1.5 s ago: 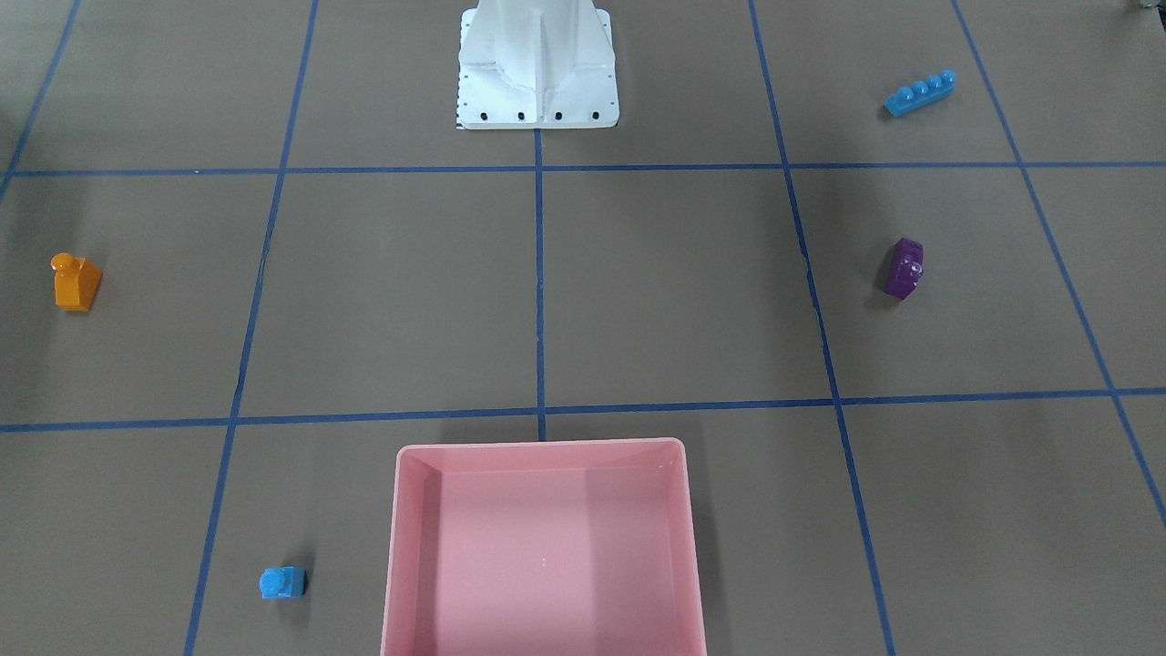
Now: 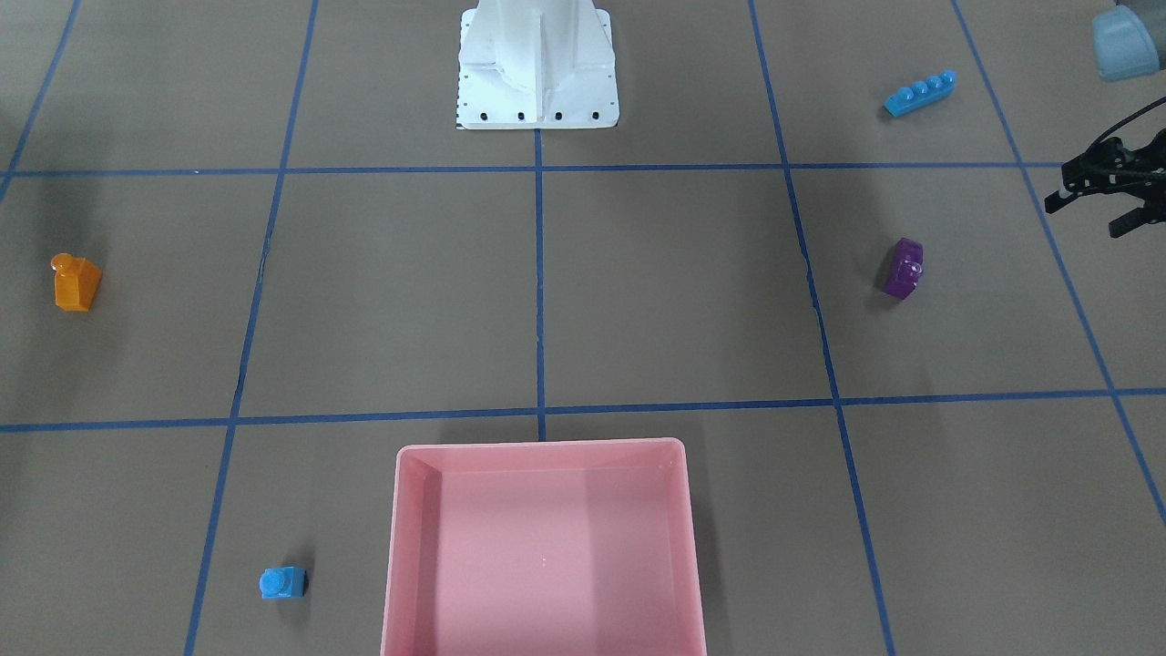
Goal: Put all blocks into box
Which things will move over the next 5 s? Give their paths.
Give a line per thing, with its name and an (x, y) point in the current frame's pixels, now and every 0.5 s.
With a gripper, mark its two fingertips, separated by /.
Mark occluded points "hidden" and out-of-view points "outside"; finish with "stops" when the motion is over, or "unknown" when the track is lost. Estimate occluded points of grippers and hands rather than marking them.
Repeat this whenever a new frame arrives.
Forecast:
orange block: (75, 282) (75, 282) (79, 284) (132, 303) (185, 323) (328, 392) (416, 446) (451, 482) (486, 518) stops
purple block: (904, 268) (904, 268) (904, 268) (904, 268) (904, 268) (904, 268) (857, 302) (773, 366) (688, 429) (626, 512) (609, 535)
robot's left gripper: (1110, 231)/(1050, 208) (1059, 240)/(999, 212) (1028, 246)/(967, 216) (975, 252)/(919, 220) (950, 262)/(897, 231) (939, 278)/(887, 248) (916, 276)/(894, 263) (828, 312)/(806, 302) (704, 409)/(675, 402) (646, 511)/(609, 507) (647, 512)/(560, 505)
robot's right gripper: outside (84, 265)/(18, 278) (106, 266)/(43, 279) (120, 281)/(96, 285) (212, 324)/(186, 327) (367, 396)/(339, 395) (484, 455)/(456, 451) (509, 507)/(481, 499) (493, 529)/(434, 516) (346, 581)/(264, 566) (299, 608)/(222, 592)

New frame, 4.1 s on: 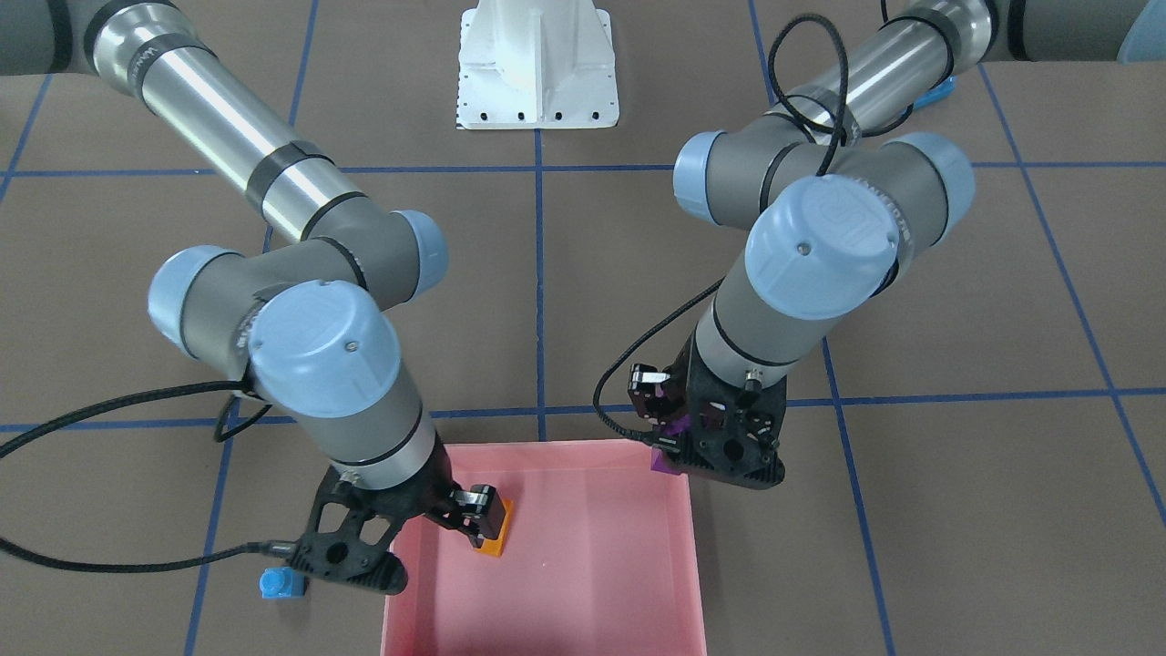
purple block: (672, 441) (616, 528) (608, 535) stops
small blue block: (282, 583) (282, 583) (282, 583) (283, 587) (284, 601) (361, 583) (488, 541) (543, 526) (563, 521) stops
robot's left gripper: (691, 432)/(662, 425) (644, 516)/(595, 511) (647, 506)/(560, 499) (742, 423)/(664, 410) (891, 292)/(825, 272) (990, 199)/(929, 173) (999, 153)/(946, 122) (936, 126)/(894, 94) (924, 115)/(884, 85) (925, 111)/(888, 83) (904, 103)/(888, 91)
robot's right gripper: (475, 537)/(407, 523) (326, 590)/(244, 575) (304, 603)/(229, 588) (306, 588)/(263, 579) (290, 607)/(261, 601) (413, 578)/(380, 571) (530, 538)/(476, 527) (503, 537)/(418, 517) (293, 472)/(207, 457) (80, 305)/outside outside

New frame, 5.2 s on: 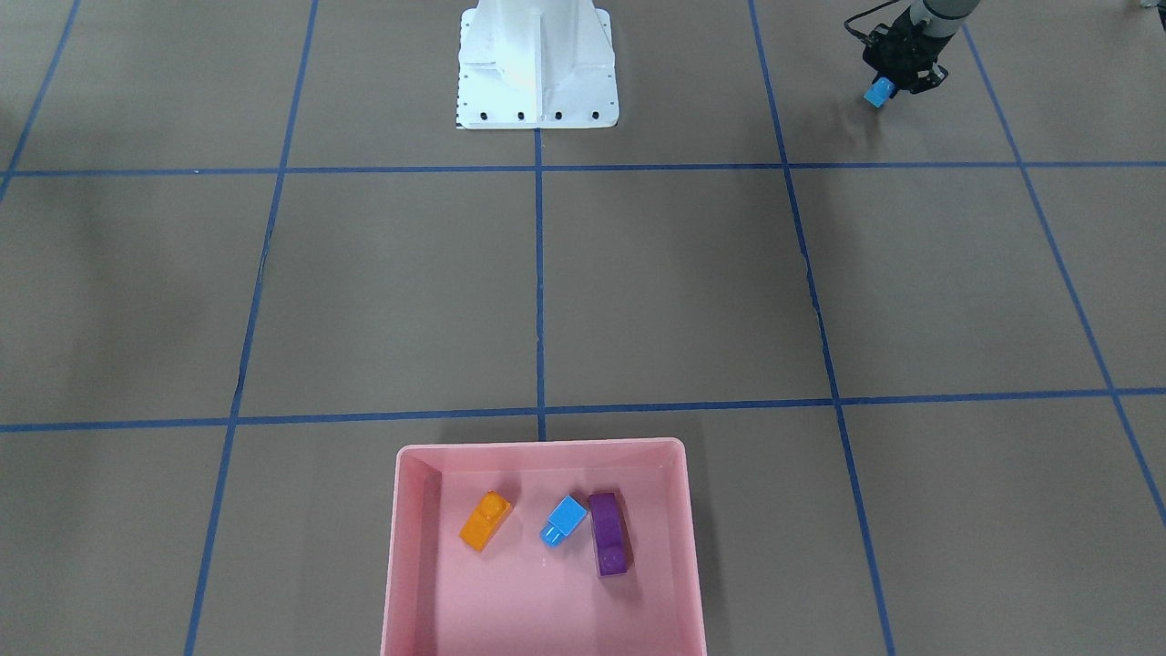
purple block: (607, 534) (607, 534) (607, 534) hidden hidden hidden (612, 503) stops
small blue block: (563, 521) (563, 521) (563, 521) (563, 521) (563, 521) (564, 511) (565, 495) stops
long blue block: (893, 78) (818, 144) (744, 210) (691, 339) (643, 482) (595, 559) (547, 598) (534, 609) stops
green block: hidden hidden hidden hidden hidden hidden hidden hidden hidden (20, 330) (235, 393)
robot's left gripper: (891, 95)/(876, 84) (813, 129)/(797, 117) (740, 218)/(718, 207) (673, 360)/(641, 353) (643, 531)/(609, 531) (649, 582)/(599, 583) (668, 590)/(576, 592) (647, 574)/(550, 574) (715, 487)/(632, 478) (940, 488)/(858, 471) outside/(1087, 432)
robot's right gripper: outside outside outside outside outside outside outside outside outside outside (314, 411)/(284, 406)

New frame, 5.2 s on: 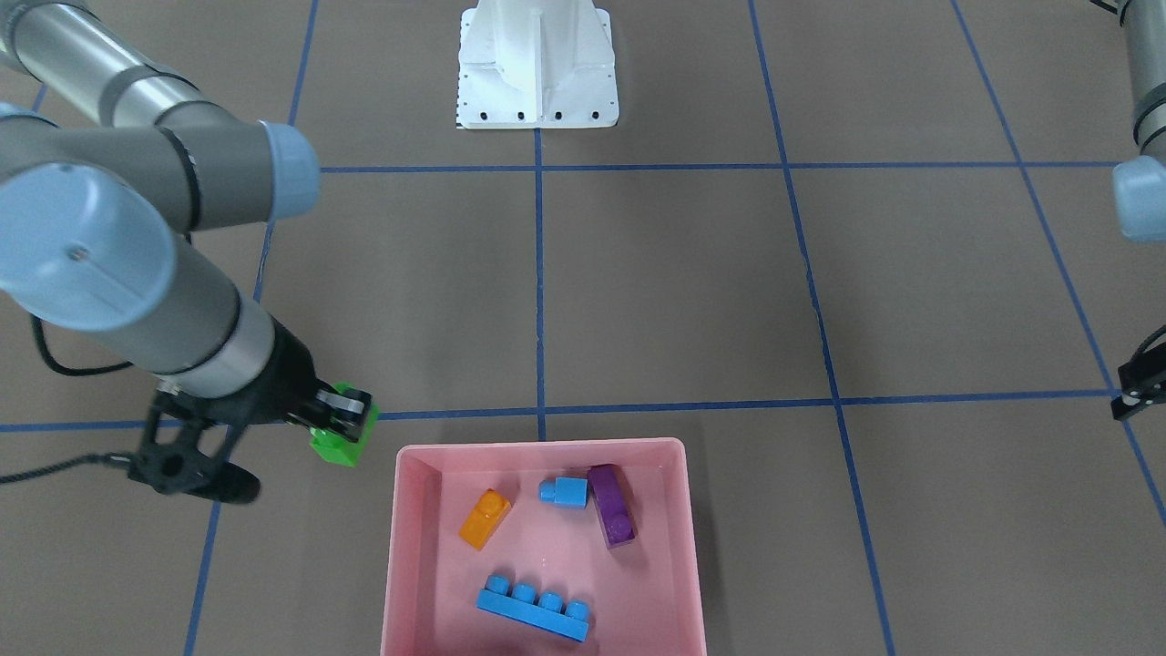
orange block: (485, 521) (485, 521) (492, 508) (499, 494) stops
green block: (343, 425) (446, 535) (448, 567) (441, 592) stops
robot's left gripper: outside/(1126, 400) outside/(1131, 284) outside/(1119, 231) outside/(1124, 221) outside/(1151, 221) outside outside outside outside outside outside
robot's right gripper: (389, 451)/(359, 444) (470, 548)/(441, 538) (486, 536)/(429, 519) (235, 435)/(163, 423) outside outside outside outside outside outside outside

